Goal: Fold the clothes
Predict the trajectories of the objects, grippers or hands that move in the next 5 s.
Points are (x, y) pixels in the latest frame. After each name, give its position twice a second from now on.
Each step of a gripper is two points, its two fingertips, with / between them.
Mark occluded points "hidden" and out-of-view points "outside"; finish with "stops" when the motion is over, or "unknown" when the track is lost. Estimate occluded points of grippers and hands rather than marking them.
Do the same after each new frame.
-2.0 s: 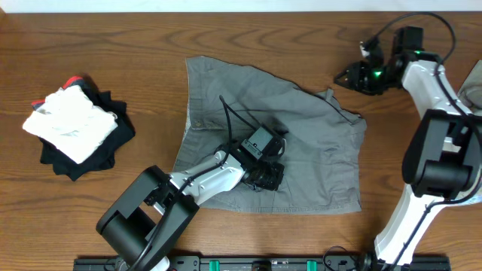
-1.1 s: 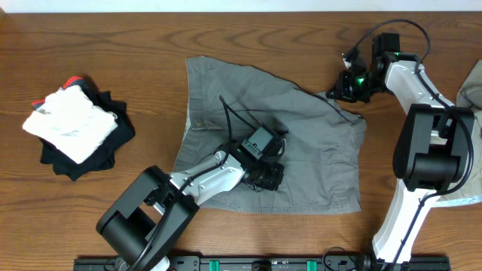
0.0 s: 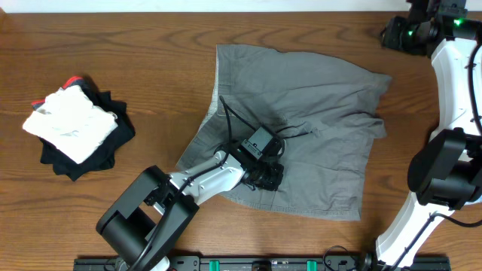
grey shorts: (290, 132) (290, 132) (290, 132) (289, 132) (290, 131) (292, 129) (292, 129) (292, 129) (292, 129) (291, 129) (275, 122)
robot's left gripper: (279, 183)/(283, 184) (277, 188)/(281, 189) (301, 182)/(304, 184) (304, 193)/(308, 195) (311, 211)/(314, 213) (311, 212)/(314, 215) (271, 148)/(275, 149) (188, 84)/(205, 82) (205, 88)/(222, 87) (227, 94)/(228, 94) (185, 87)/(185, 87)
robot's right gripper: (379, 38)/(392, 41) (376, 85)/(388, 88) (370, 90)/(376, 91) (345, 103)/(349, 103) (347, 80)/(356, 80) (360, 50)/(383, 51) (368, 55)/(405, 59) (355, 79)/(390, 84) (347, 88)/(383, 92) (347, 89)/(383, 94) (350, 93)/(387, 98)

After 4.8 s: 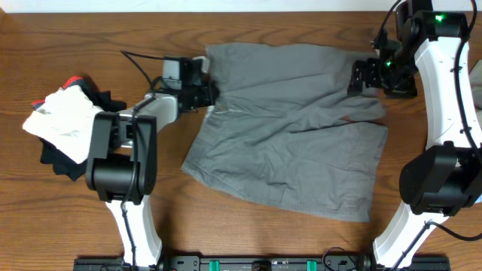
grey shorts: (290, 129) (258, 114) (269, 115) (269, 115) (269, 115) (269, 115) (270, 116) (272, 119) (274, 123) (272, 126) (273, 135)
robot's left gripper: (213, 91)/(214, 91) (186, 94)/(193, 91) (181, 71)/(190, 69) (211, 111)/(220, 110) (210, 119)/(219, 118) (210, 119)/(219, 118) (210, 119)/(219, 118) (211, 119)/(221, 118) (211, 119)/(221, 118) (211, 120)/(223, 119) (209, 159)/(219, 157)
robot's right gripper: (349, 92)/(384, 97) (351, 91)/(386, 94) (346, 88)/(371, 88) (333, 89)/(354, 89) (329, 86)/(348, 86) (332, 85)/(341, 86) (358, 82)/(358, 82) (397, 81)/(418, 85) (380, 46)/(380, 46) (333, 93)/(335, 93) (341, 134)/(342, 134)

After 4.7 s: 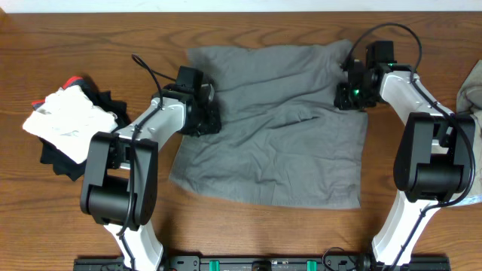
grey shorts: (272, 127) (274, 140) (276, 152) (277, 157) (274, 155) (273, 154) (273, 154) (272, 153) (272, 152) stops
robot's left gripper: (209, 131)/(221, 130) (209, 165)/(217, 163) (200, 95)/(221, 95) (215, 102)/(231, 102) (209, 99)/(225, 99) (209, 100)/(225, 99) (208, 100)/(224, 100) (208, 100)/(224, 100) (208, 101)/(221, 100) (206, 95)/(220, 95) (196, 106)/(210, 105)
robot's right gripper: (335, 105)/(339, 105) (344, 140)/(344, 140) (345, 88)/(363, 87) (345, 78)/(362, 77) (353, 76)/(366, 77) (343, 71)/(354, 74) (341, 60)/(351, 63) (340, 64)/(340, 64) (354, 60)/(355, 61) (350, 74)/(358, 78) (355, 91)/(362, 91)

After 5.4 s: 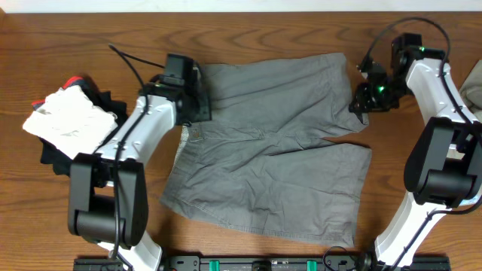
grey shorts: (269, 149) (269, 149) (269, 149) (270, 148) (270, 147) (270, 147) (270, 143) (274, 136) stops
robot's left gripper: (197, 114)/(212, 112) (209, 130)/(224, 129) (210, 128)/(224, 127) (204, 111)/(221, 111) (205, 124)/(217, 125) (212, 150)/(224, 152) (216, 143)/(227, 144) (225, 118)/(236, 120) (218, 112)/(230, 113) (184, 135)/(201, 135) (188, 154)/(203, 154)
robot's right gripper: (350, 111)/(358, 110) (356, 123)/(356, 123) (372, 125)/(379, 126) (372, 99)/(380, 101) (347, 119)/(348, 119) (322, 148)/(324, 148) (323, 134)/(327, 134) (330, 108)/(335, 108) (333, 125)/(342, 125) (361, 130)/(382, 132) (344, 159)/(359, 162)

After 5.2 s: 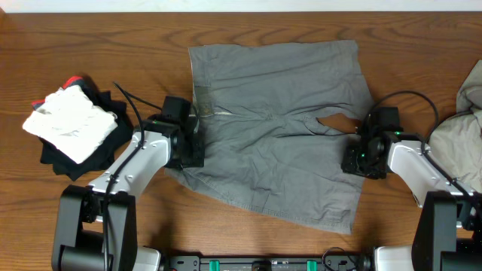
grey shorts: (276, 133) (273, 123) (276, 122) (280, 121) stops
robot's left gripper: (188, 160)/(204, 159) (189, 150)/(207, 150) (191, 148)/(209, 147) (179, 169)/(199, 167) (181, 183)/(198, 174) (183, 181)/(198, 172) (195, 177)/(198, 176) (196, 172)/(199, 171) (196, 172)/(199, 171) (196, 173)/(199, 172) (194, 173)/(195, 173)
robot's right gripper: (342, 165)/(355, 169) (342, 139)/(355, 143) (352, 147)/(369, 152) (362, 139)/(383, 145) (362, 141)/(383, 147) (362, 145)/(383, 151) (349, 154)/(384, 166) (349, 179)/(382, 201) (346, 191)/(374, 218) (355, 195)/(360, 200) (360, 198)/(360, 198)

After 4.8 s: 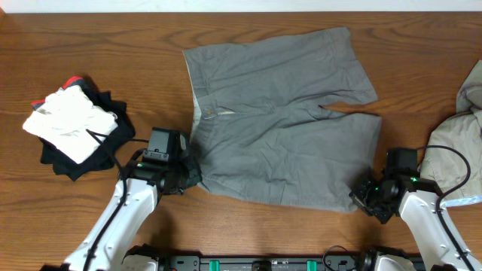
grey shorts: (282, 120) (280, 126) (280, 141) (277, 139) (274, 135) (272, 132) (268, 129) stops
robot's left gripper: (196, 175)/(197, 175) (188, 170)/(189, 170) (179, 188)/(180, 188) (168, 176)/(170, 175) (178, 161)/(179, 161) (172, 146)/(173, 146) (172, 145)/(173, 145) (171, 134)/(173, 133) (157, 132)/(177, 124) (183, 133)/(184, 132) (189, 129)/(191, 129)
robot's right gripper: (356, 201)/(356, 201) (375, 177)/(375, 177) (401, 186)/(401, 186) (401, 146)/(401, 146) (380, 109)/(380, 109) (365, 91)/(365, 91) (344, 79)/(344, 79) (335, 73)/(335, 73) (318, 76)/(344, 73) (329, 90)/(333, 89) (318, 85)/(321, 84)

